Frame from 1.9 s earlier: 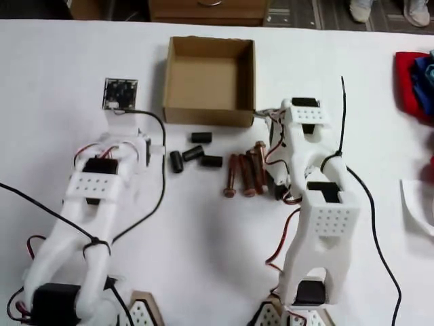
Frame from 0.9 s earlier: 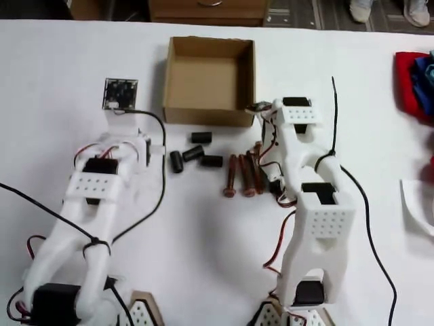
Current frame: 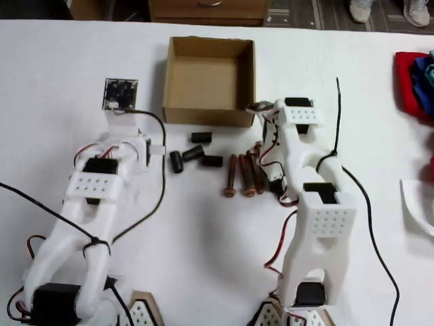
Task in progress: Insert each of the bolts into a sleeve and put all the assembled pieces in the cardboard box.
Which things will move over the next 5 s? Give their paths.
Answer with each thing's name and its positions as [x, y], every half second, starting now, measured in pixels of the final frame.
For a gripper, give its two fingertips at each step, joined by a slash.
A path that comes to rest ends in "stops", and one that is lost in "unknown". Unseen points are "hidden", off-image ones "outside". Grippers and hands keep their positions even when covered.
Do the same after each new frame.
copper bolt: hidden hidden hidden hidden [163, 138] hidden hidden hidden [265, 108] [273, 114] [273, 116]
black sleeve: [276, 186] [279, 187] hidden hidden hidden [261, 165] [262, 162] [263, 156] [263, 152] hidden hidden
left gripper: [122, 170]/[132, 170] [122, 170]/[132, 170] [128, 164]/[138, 165] [134, 158]/[144, 160] [150, 141]/[159, 142] [188, 128]/[197, 131] [220, 121]/[229, 124] [240, 112]/[249, 115] [258, 109]/[267, 112] [266, 114]/[275, 117] [266, 116]/[275, 120]
right gripper: [277, 192]/[277, 178] [279, 192]/[281, 181] [289, 187]/[294, 178] [299, 181]/[307, 175] [280, 174]/[290, 170] [259, 166]/[270, 163] [255, 161]/[266, 157] [254, 157]/[266, 151] [254, 155]/[265, 147] stops

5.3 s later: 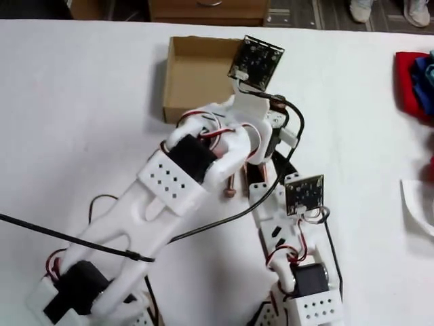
copper bolt: [274, 115] [269, 128] [263, 140] [260, 149] [258, 156] [267, 141] [277, 126] [264, 99] [243, 90] [233, 97] [238, 101]
black sleeve: hidden hidden hidden hidden [260, 164] [268, 147] [276, 130] [272, 109] hidden hidden hidden
left gripper: [267, 115]/[276, 119] [261, 127]/[271, 131] [256, 139]/[266, 143] [250, 146]/[262, 152] [244, 149]/[258, 159] [179, 158]/[195, 164] [115, 167]/[133, 170] [104, 180]/[122, 182] stops
right gripper: [254, 155]/[265, 147] [255, 159]/[266, 153] [255, 164]/[266, 159] [255, 165]/[267, 160] [256, 164]/[268, 159] [263, 145]/[276, 141] [270, 126]/[283, 124] [263, 99]/[275, 98] [248, 89]/[258, 89] [237, 95]/[247, 94] [239, 98]/[250, 97]

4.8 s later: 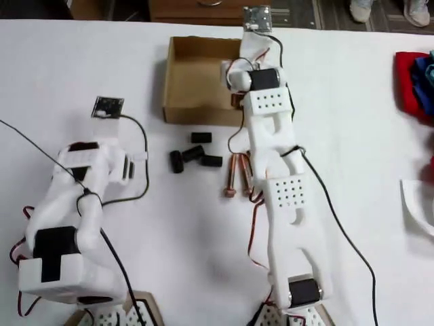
right gripper: [239, 97]/[250, 96] [238, 101]/[249, 98] [237, 103]/[248, 101] [237, 103]/[252, 100] [236, 103]/[256, 99] [251, 96]/[273, 94] [260, 98]/[281, 98] [268, 101]/[290, 101] [271, 107]/[291, 106] [248, 128]/[262, 120] [225, 149]/[233, 135]

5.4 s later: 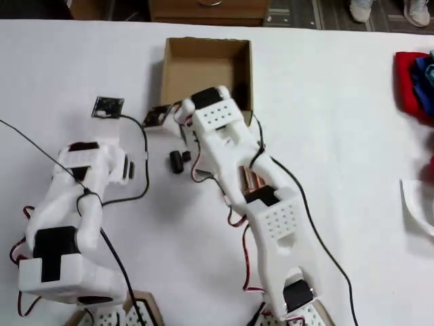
left gripper: [104, 179]/[122, 181] [104, 180]/[122, 181] [103, 180]/[121, 180] [103, 180]/[121, 180] [103, 180]/[121, 180] [119, 177]/[136, 179] [138, 174]/[155, 178] [158, 171]/[174, 177] [195, 170]/[211, 178] [204, 172]/[223, 181] [214, 178]/[234, 188]
right gripper: [207, 166]/[210, 146] [205, 169]/[209, 149] [208, 166]/[211, 147] [210, 166]/[213, 149] [211, 167]/[213, 155] [242, 167]/[247, 159] [281, 169]/[288, 164] [319, 170]/[330, 168] [314, 187]/[325, 188] stops

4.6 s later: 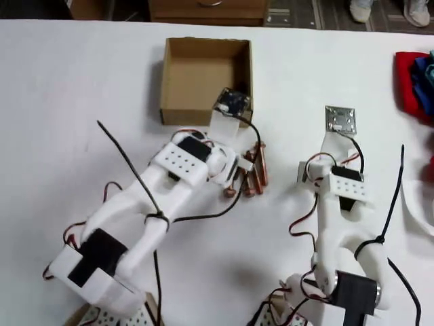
copper bolt: [231, 177] hidden hidden hidden [167, 187] [166, 189] stops
left gripper: [205, 173]/[224, 181] [216, 178]/[234, 188] [217, 180]/[227, 187] [185, 182]/[191, 190] [153, 183]/[155, 194] [152, 188]/[164, 191] [151, 193]/[174, 188] [149, 198]/[182, 183] [144, 204]/[174, 187] [140, 198]/[173, 188] [141, 195]/[173, 188]

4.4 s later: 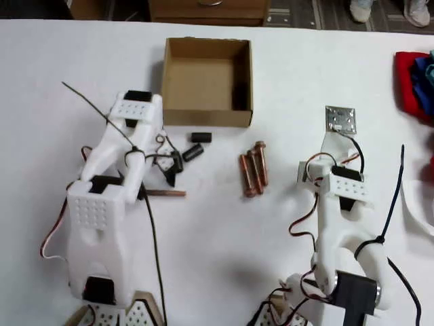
copper bolt: [164, 193] [165, 192] [165, 190] [168, 190] [169, 190] [169, 190] [169, 190] [170, 190] [166, 193] [149, 193] [132, 191]
left gripper: [140, 199]/[174, 187] [141, 196]/[173, 188] [141, 192]/[173, 189] [139, 186]/[169, 184] [147, 190]/[185, 182] [150, 193]/[190, 175] [151, 192]/[190, 174] [154, 189]/[180, 184] [155, 187]/[170, 193] [143, 185]/[161, 193] [131, 183]/[152, 191]

